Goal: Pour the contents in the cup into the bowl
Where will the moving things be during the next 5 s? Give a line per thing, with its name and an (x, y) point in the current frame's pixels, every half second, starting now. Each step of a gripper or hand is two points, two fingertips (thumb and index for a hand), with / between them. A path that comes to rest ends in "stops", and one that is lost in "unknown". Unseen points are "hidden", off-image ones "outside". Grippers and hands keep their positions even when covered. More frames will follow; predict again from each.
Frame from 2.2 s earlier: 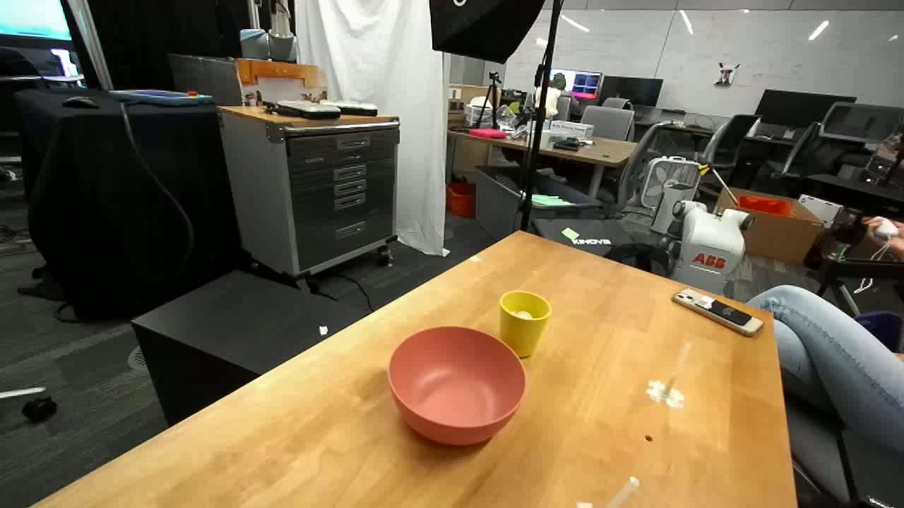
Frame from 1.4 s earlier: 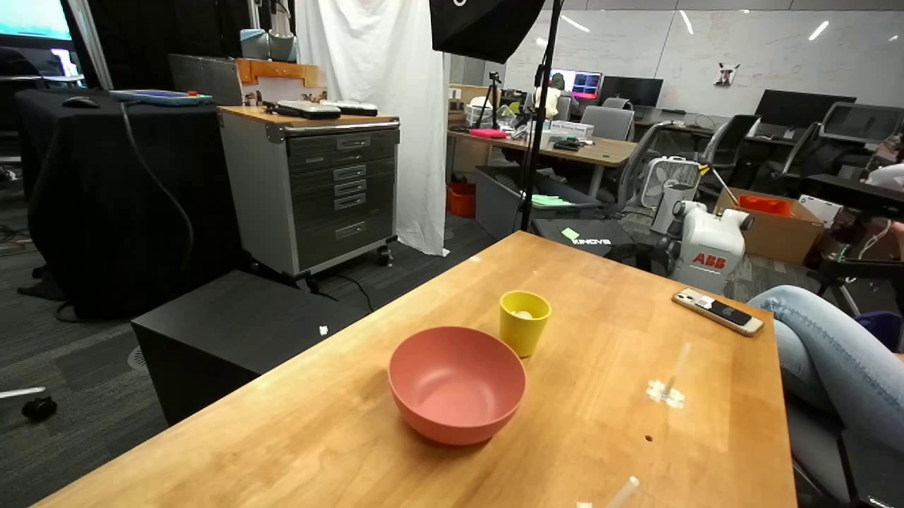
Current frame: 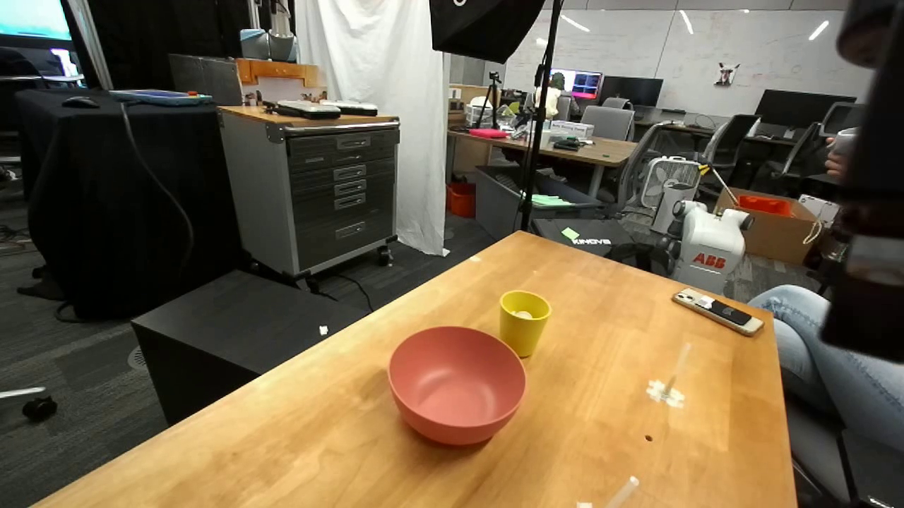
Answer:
human hand: (838, 145)/(826, 151) (800, 167)/(783, 174) (763, 189)/(740, 198) (778, 202)/(757, 209) (792, 227)/(775, 233) (797, 244)/(780, 249) (797, 259)/(780, 265) (797, 267)/(779, 272) (798, 269)/(779, 276) (799, 276)/(782, 283) (801, 277)/(783, 284)
gripper: (881, 320)/(857, 346) (702, 233)/(630, 216) (586, 194)/(510, 172) (556, 213)/(489, 200) (572, 243)/(508, 235) (589, 274)/(529, 274) (589, 289)/(531, 290) (581, 302)/(525, 305) (575, 296)/(523, 300) (576, 295)/(525, 302) (567, 311)/(533, 317)

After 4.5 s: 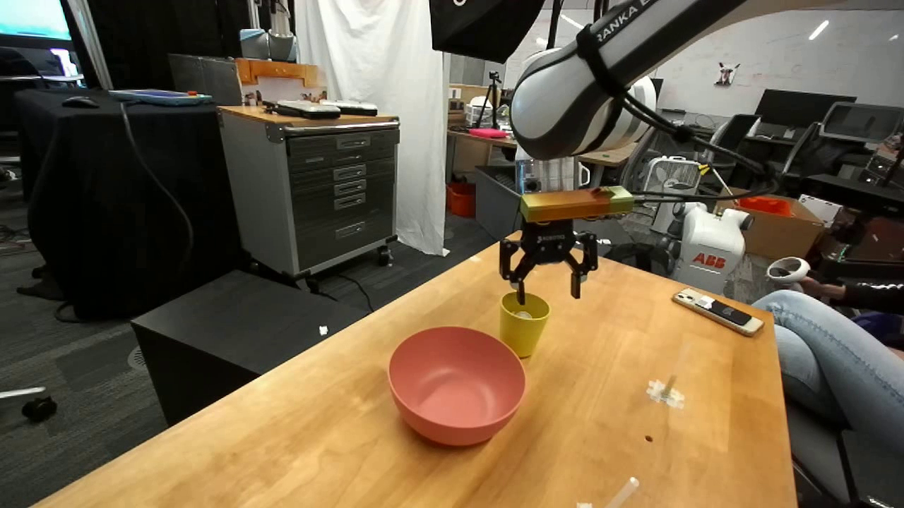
yellow cup: (524, 323) (524, 323) (519, 319) (513, 315) (497, 310) (464, 296) (450, 278) (462, 289) (459, 302) (441, 307) (431, 303)
yellow and white discs: (524, 327) (524, 327) (519, 324) (513, 320) (497, 315) (464, 300) (450, 283) (461, 294) (457, 305) (440, 310) (428, 306)
human hand: (799, 277)/(783, 284) (801, 277)/(783, 284) (801, 277)/(783, 282) (801, 271)/(784, 276) (799, 243)/(783, 251) (798, 214)/(787, 223) (809, 230)/(798, 240) (811, 239)/(800, 249) (840, 246)/(831, 254) outside outside
gripper: (575, 296)/(525, 303) (566, 312)/(534, 318) (546, 310)/(540, 311) (540, 307)/(536, 307) (522, 302)/(519, 302) (491, 286)/(488, 287) (468, 255)/(465, 257) (488, 281)/(485, 282) (486, 294)/(483, 296) (465, 299)/(462, 301) (451, 296)/(448, 297)

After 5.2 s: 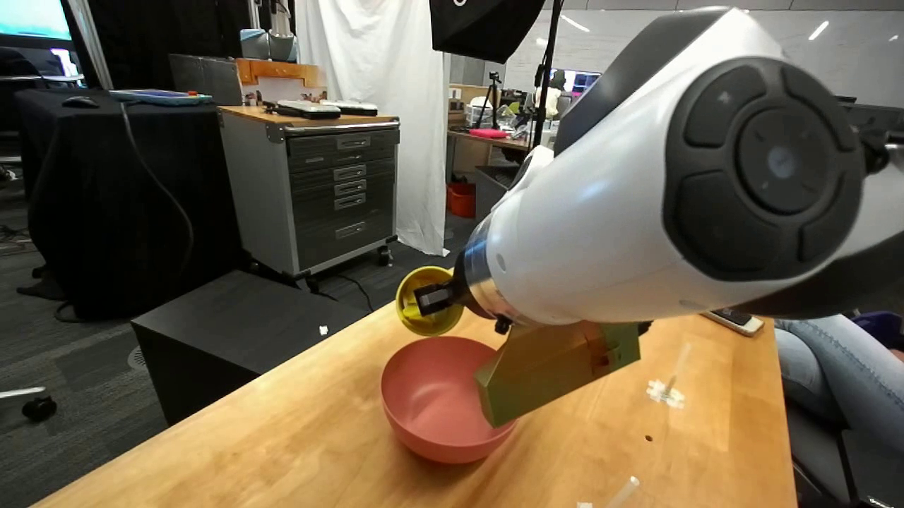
yellow cup: (429, 301) (437, 301) (444, 301) (440, 297) (437, 289) (436, 279) (436, 269) (439, 265) (441, 258) (439, 251) (436, 247)
yellow and white discs: (425, 303) (432, 303) (438, 303) (437, 301) (436, 294) (435, 286) (434, 278) (438, 276) (439, 270) (438, 262) (436, 258)
gripper: (453, 293)/(449, 294) (457, 283)/(454, 284) (466, 290)/(463, 291) (465, 293)/(461, 294) (459, 282)/(455, 283) (459, 275)/(456, 276) (458, 263)/(455, 264) (463, 261)/(459, 262) (463, 252)/(460, 253) (462, 246)/(458, 247) (461, 242)/(457, 243)

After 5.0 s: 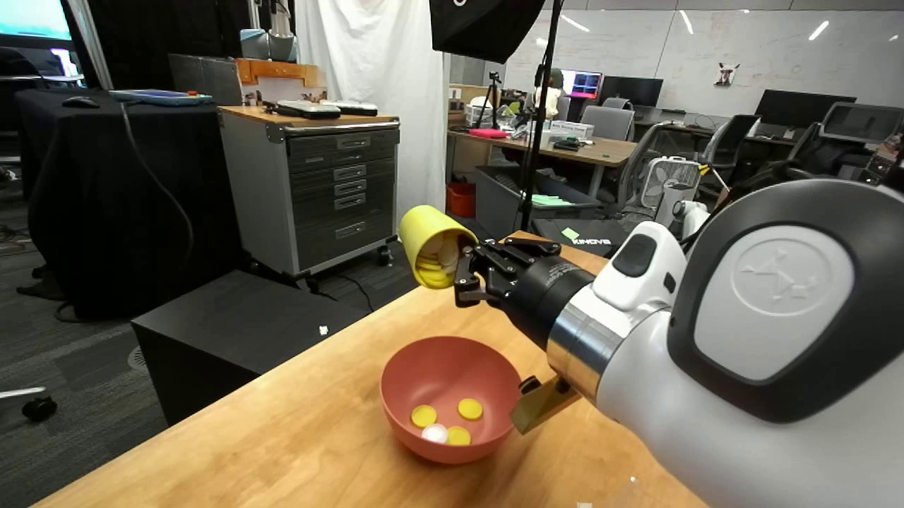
yellow cup: (436, 247) (429, 250) (422, 253) (419, 248) (416, 239) (415, 223) (426, 208) (434, 203) (442, 217) (450, 230) (461, 240)
yellow and white discs: (436, 258) (432, 287) (431, 302) (429, 306) (428, 313) (429, 325) (456, 403) stops
gripper: (461, 242)/(457, 243) (453, 245)/(449, 246) (447, 245)/(443, 247) (445, 242)/(441, 244) (440, 236)/(436, 238) (440, 220)/(436, 221) (452, 203)/(449, 205) (457, 194)/(453, 196) (457, 193)/(453, 194) (465, 221)/(462, 222) (483, 235)/(480, 236)

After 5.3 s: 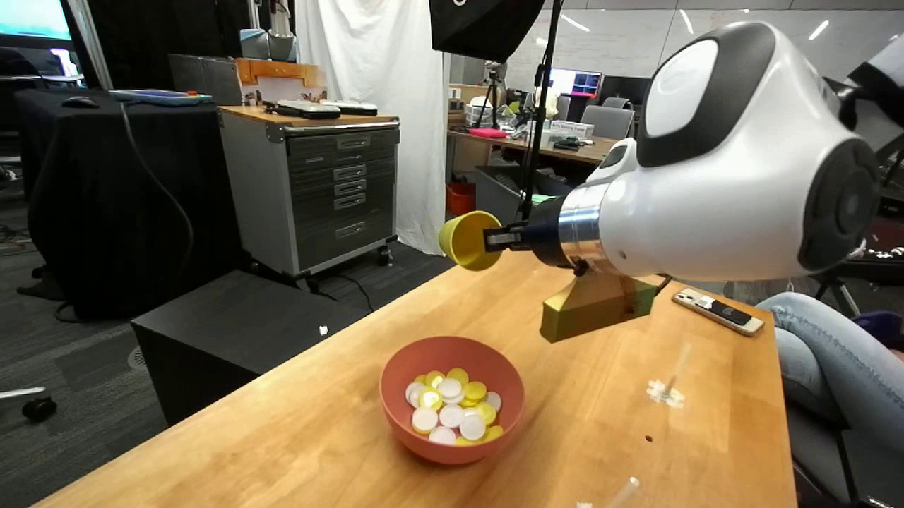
yellow cup: (470, 241) (477, 259) (487, 311) (493, 370) (492, 421) (523, 373) (530, 363) (536, 356) (536, 352) (521, 353) (513, 355)
pink bowl: (452, 399) (452, 399) (444, 413) (410, 445) (374, 471) (368, 475) stops
yellow and white discs: (453, 406) (453, 406) (449, 420) (419, 454) (383, 483) stops
human hand: outside (816, 227)/(804, 237) (816, 240)/(804, 247) outside outside (845, 213)/(825, 219) (836, 226)/(817, 233) (826, 241)/(810, 248) (821, 255)/(806, 262) (829, 270)/(813, 272) (833, 279)/(818, 278)
gripper: (490, 240)/(488, 240) (499, 263)/(496, 263) (509, 313)/(506, 313) (520, 378)/(516, 378) (515, 422)/(511, 422) (553, 378)/(548, 377) (598, 302)/(593, 301) (599, 328)/(595, 328) (560, 348)/(556, 348) (540, 350)/(536, 350) (538, 349)/(534, 349)

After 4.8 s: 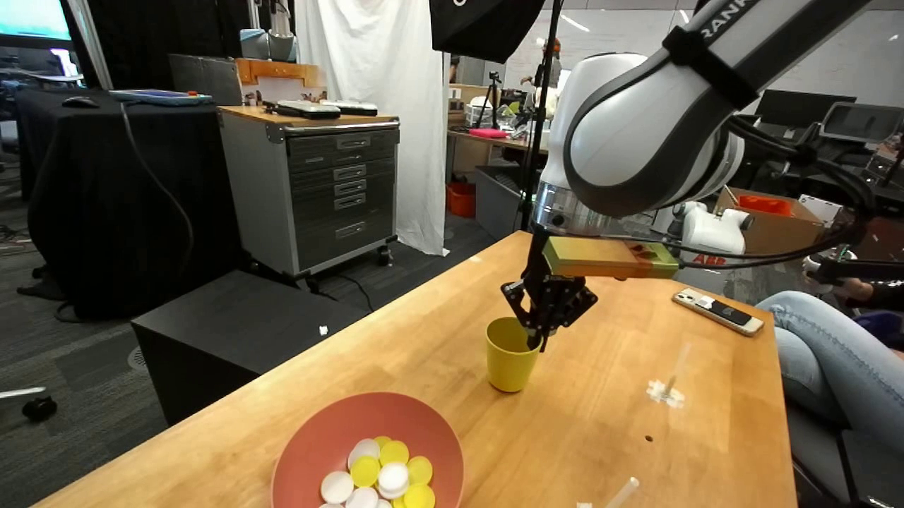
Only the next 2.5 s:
human hand: (833, 279)/(818, 278) (834, 279)/(818, 278) (836, 275)/(819, 276) (834, 253)/(815, 259) (832, 244)/(814, 251) (825, 239)/(807, 247)
gripper: (538, 349)/(534, 349) (544, 352)/(528, 353) (559, 351)/(511, 352) (556, 346)/(500, 346) (546, 340)/(489, 337) (549, 343)/(489, 339)

